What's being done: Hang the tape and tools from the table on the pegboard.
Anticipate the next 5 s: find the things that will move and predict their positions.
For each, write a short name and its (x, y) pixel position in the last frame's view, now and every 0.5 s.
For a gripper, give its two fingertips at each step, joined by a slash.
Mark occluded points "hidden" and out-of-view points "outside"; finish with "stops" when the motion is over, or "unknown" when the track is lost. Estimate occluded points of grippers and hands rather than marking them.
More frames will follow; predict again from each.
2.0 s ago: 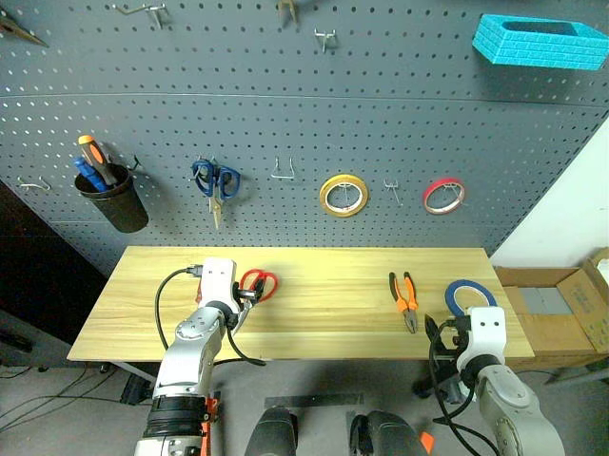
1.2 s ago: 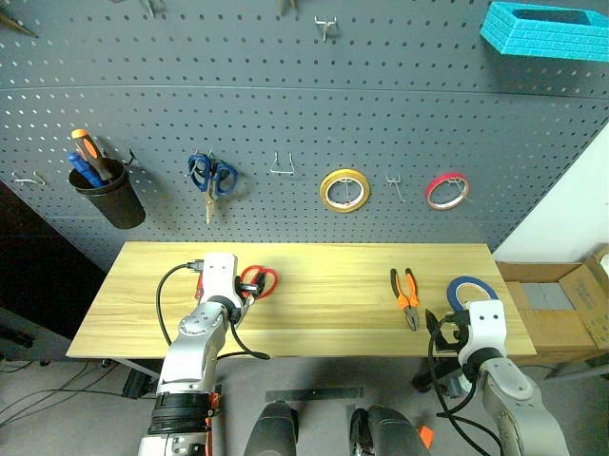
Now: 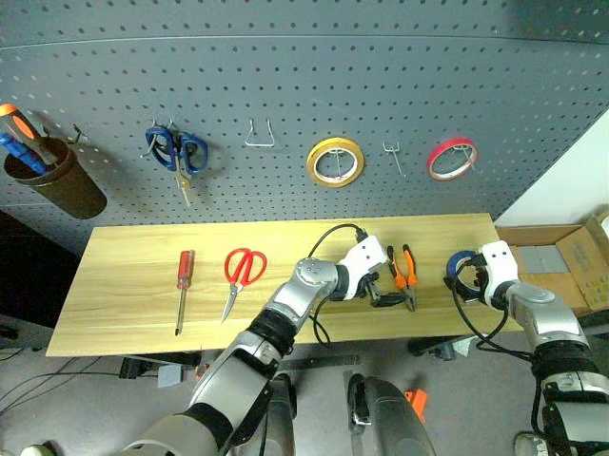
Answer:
blue tape roll: (469, 272) (467, 266) (462, 263) (455, 259) (441, 232) (411, 205) (405, 198) (403, 194) (398, 190) (401, 180) (404, 172)
orange and black pliers: (404, 276) (402, 273) (406, 276) (410, 280) (401, 288) (407, 295) (408, 296) (409, 296) (408, 292) (410, 283) (411, 278)
red-handled scissors: (240, 279) (236, 277) (241, 277) (247, 277) (244, 289) (257, 284) (256, 285) (255, 286) (252, 285) (251, 278) (249, 273)
red-handled screwdriver: (183, 289) (178, 288) (184, 287) (191, 286) (190, 299) (207, 292) (206, 292) (205, 293) (200, 293) (196, 286) (192, 281)
left gripper: (383, 266)/(408, 296) (383, 267)/(408, 296) (375, 257)/(399, 287) (367, 246)/(388, 278) (333, 228)/(364, 251) (308, 247)/(341, 256) (315, 245)/(347, 257) (318, 253)/(349, 266) (319, 278)/(349, 296) (328, 287)/(357, 308) (334, 290)/(363, 314)
right gripper: (443, 278)/(479, 269) (439, 273)/(471, 270) (440, 270)/(457, 267) (438, 267)/(447, 264) (414, 247)/(424, 243) (382, 228)/(393, 219) (377, 234)/(397, 225) (375, 247)/(407, 237) (375, 264)/(411, 255) (386, 259)/(413, 254) (399, 249)/(416, 248)

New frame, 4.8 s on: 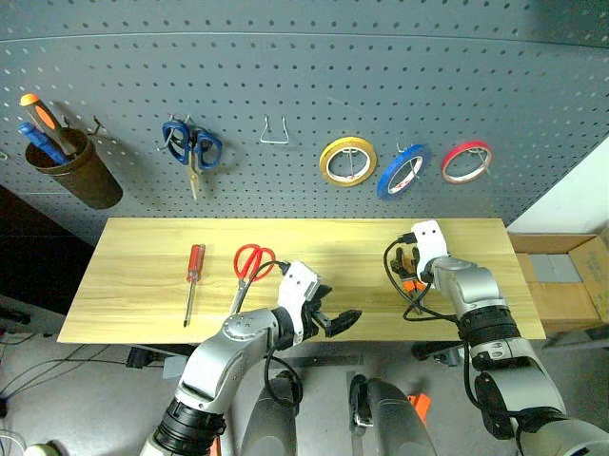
blue tape roll: (402, 172) (406, 171) (404, 170) (408, 170) (415, 175) (419, 179) (425, 180) (428, 178) (426, 174) (422, 172) (421, 171)
orange and black pliers: (411, 278) (411, 276) (410, 271) (364, 249) (308, 152) (283, 74) (285, 78) (300, 99) (306, 106) (300, 106) (296, 105)
red-handled scissors: (249, 274) (249, 273) (247, 273) (249, 272) (255, 272) (259, 271) (262, 270) (265, 267) (264, 266) (260, 266) (257, 267)
red-handled screwdriver: (192, 282) (192, 280) (190, 281) (192, 280) (196, 278) (201, 275) (207, 271) (209, 267) (208, 267) (205, 268) (202, 269)
left gripper: (332, 289)/(362, 312) (336, 293)/(365, 317) (337, 288)/(366, 313) (319, 272)/(353, 294) (278, 219)/(321, 234) (259, 183)/(303, 193) (265, 182)/(307, 193) (269, 185)/(311, 198) (252, 222)/(293, 231) (223, 279)/(263, 282) (225, 282)/(254, 285)
right gripper: (398, 250)/(417, 249) (401, 249)/(416, 247) (397, 249)/(412, 246) (351, 246)/(370, 234) (297, 170)/(323, 158) (271, 96)/(299, 93) (273, 97)/(298, 96) (288, 127)/(322, 113) (296, 201)/(330, 169) (287, 297)/(306, 251) (280, 310)/(297, 264)

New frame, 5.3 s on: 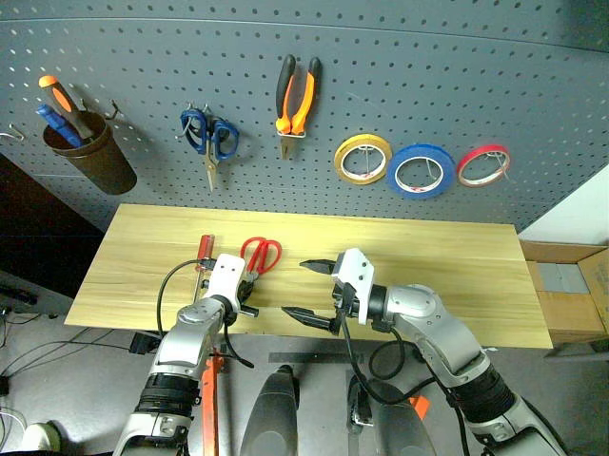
blue tape roll: (421, 171) (421, 172) (423, 175) (425, 178) (422, 177) (420, 177) (418, 175) (416, 168) (414, 162) (411, 162) (421, 171)
orange and black pliers: (295, 105) (298, 106) (302, 108) (306, 110) (303, 111) (301, 112) (299, 111) (290, 103) (281, 95) (278, 94) (298, 101)
red-handled scissors: (255, 267) (241, 239) (226, 203) (211, 168) (210, 165) (206, 149) (212, 153) (200, 150) (189, 146) (182, 144) (203, 143)
red-handled screwdriver: (201, 270) (202, 270) (205, 269) (207, 269) hidden hidden (203, 268) (197, 261) (192, 254) (178, 218) (77, 90)
left gripper: (234, 279)/(250, 281) (230, 255)/(239, 256) (220, 224)/(228, 225) (209, 194)/(217, 194) (208, 201)/(225, 201) (179, 226)/(231, 228) (145, 247)/(192, 248) (162, 246)/(193, 247) (178, 245)/(194, 246) (177, 216)/(185, 217) (79, 101)/(90, 101)
right gripper: (282, 308)/(299, 263) (283, 291)/(303, 247) (282, 273)/(305, 231) (281, 255)/(307, 215) (285, 253)/(312, 215) (286, 250)/(315, 213) (284, 246)/(315, 209) (273, 253)/(302, 215) (261, 260)/(288, 221) (242, 243)/(272, 205) (219, 222)/(252, 182)

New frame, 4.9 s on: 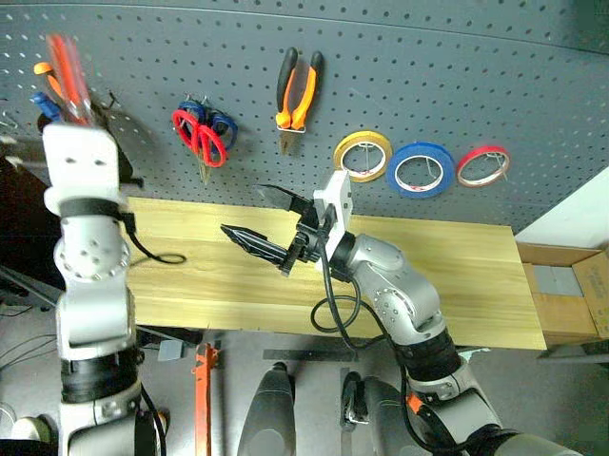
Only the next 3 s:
blue tape roll: (420, 170) (425, 174) (420, 173) (420, 173) (418, 175) (416, 177) (408, 177)
orange and black pliers: (296, 100) (305, 104) (298, 104) (301, 105) (300, 108) (299, 111) (292, 115)
red-handled scissors: (201, 142) (212, 143) (207, 146) (209, 144) (212, 147) (211, 150) (207, 154)
red-handled screwdriver: (81, 105) (59, 33) (59, 81) (91, 116) (103, 119) (111, 124) (108, 129)
left gripper: (85, 116)/(95, 116) (58, 40)/(69, 40) (60, 89)/(70, 88) (40, 109)/(103, 107) (109, 150)/(173, 149) (199, 201)/(257, 203) (236, 237)/(288, 239)
right gripper: (221, 225)/(253, 185) (213, 209)/(249, 169) (225, 215)/(263, 175) (227, 217)/(265, 178) (274, 226)/(311, 195) (331, 237)/(367, 217) (369, 246)/(408, 235)

